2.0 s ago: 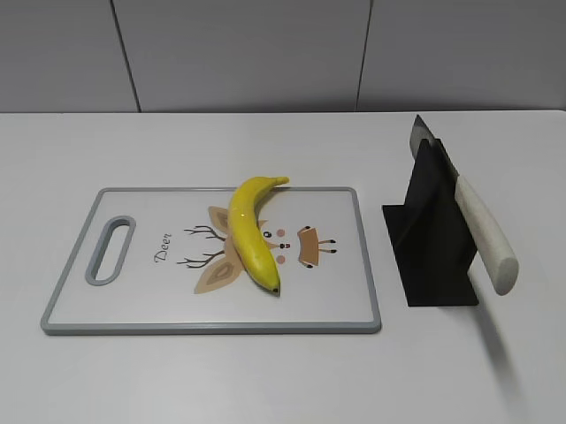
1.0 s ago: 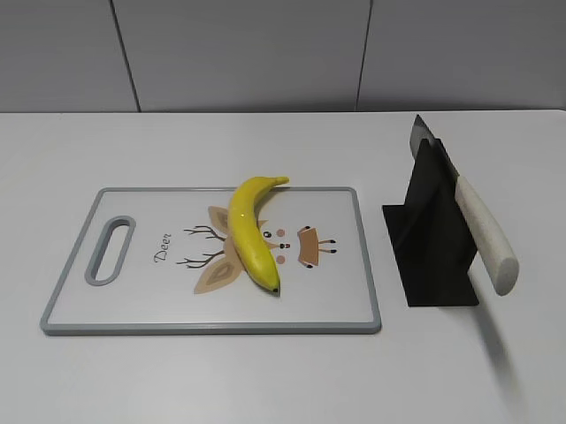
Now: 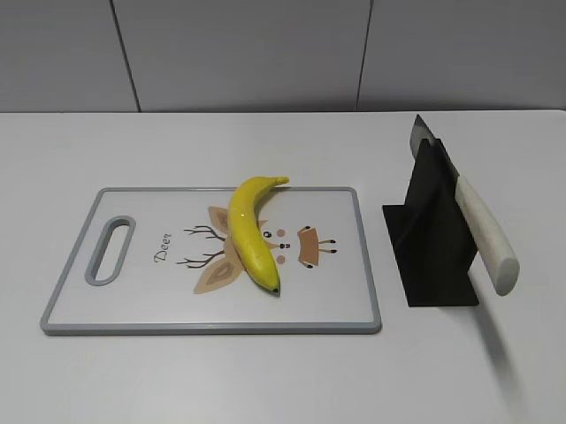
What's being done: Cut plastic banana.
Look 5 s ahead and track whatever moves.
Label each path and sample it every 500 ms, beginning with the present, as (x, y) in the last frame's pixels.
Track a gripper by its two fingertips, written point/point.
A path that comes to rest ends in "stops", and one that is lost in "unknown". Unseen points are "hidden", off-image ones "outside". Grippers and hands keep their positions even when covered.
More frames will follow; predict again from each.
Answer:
white-handled kitchen knife: (459, 200) (459, 200) (459, 200) (459, 200) (459, 200) (460, 200) (466, 165) (444, 141) (396, 128) (344, 143) (300, 143)
robot's left gripper: outside outside outside outside outside outside outside outside outside outside (59, 63)/(61, 119)
robot's right gripper: outside outside (520, 210)/outside (484, 255)/(542, 247) (456, 265)/(509, 259) (470, 272)/(501, 269) (492, 240)/(512, 237) (526, 173)/(545, 167) (489, 151)/(499, 139) (423, 180)/(426, 168) (387, 161)/(387, 149)

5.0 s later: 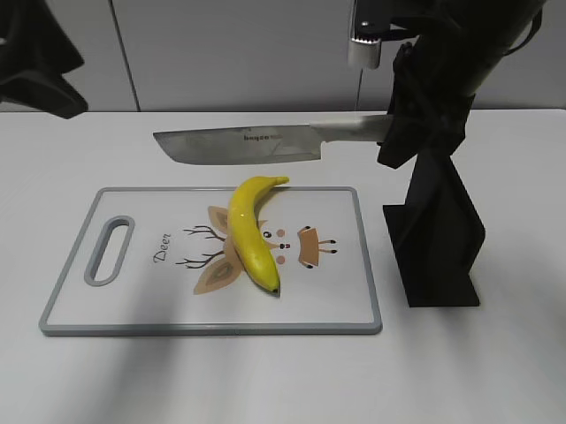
white-handled kitchen knife: (296, 143) (282, 151) (270, 145) (276, 150) (276, 161) (272, 178) (273, 201) stops
robot's left gripper: (72, 62)/(71, 118) (183, 118)/(168, 157) (196, 150)/(180, 186) (199, 173)/(197, 178) (196, 194)/(196, 194) (197, 197)/(196, 197) (209, 225)/(209, 225) (213, 225)/(213, 225) (213, 228)/(213, 228) stops
robot's right gripper: (386, 161)/(385, 149) (370, 168)/(369, 156) (346, 167)/(345, 155) (356, 159)/(355, 148) (348, 180)/(347, 170) (344, 202)/(343, 193) (347, 229)/(346, 219) (347, 235)/(346, 225) (346, 232)/(346, 223) stops

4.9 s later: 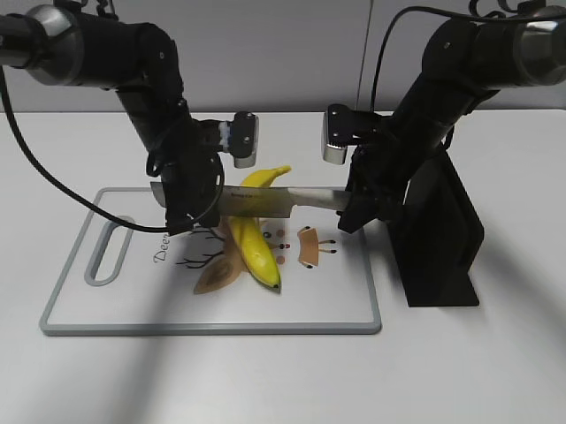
white-handled kitchen knife: (273, 201) (273, 195) (279, 146) (293, 104) (316, 63) (368, 41) (429, 86) (500, 115) (500, 149) (496, 171) (488, 177)
robot's left gripper: (213, 231)/(213, 231) (212, 225)/(212, 225) (203, 169)/(203, 170) (195, 127)/(189, 144) (191, 13)/(187, 68) outside outside outside stops
robot's right gripper: (346, 230)/(345, 220) (349, 211)/(348, 201) (354, 157)/(353, 147) (373, 122)/(372, 110) (408, 95)/(409, 84) (448, 63)/(454, 51) (512, 149)/(524, 138) (554, 202)/outside (526, 240)/(547, 240) (515, 236)/(536, 237) (513, 236)/(534, 237)

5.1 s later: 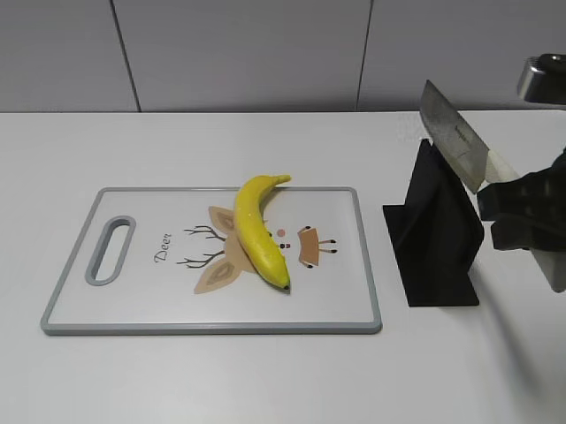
white-handled kitchen knife: (486, 178) (491, 175) (485, 185) (480, 199) (475, 202) (467, 208) (463, 213) stops
robot's right gripper: (507, 238)/(528, 239) (507, 236)/(529, 237) (503, 243)/(524, 244) (497, 257)/(518, 258) (492, 258)/(512, 259) (479, 268)/(499, 269) (450, 274)/(511, 276) (483, 209)/(548, 195) outside outside outside

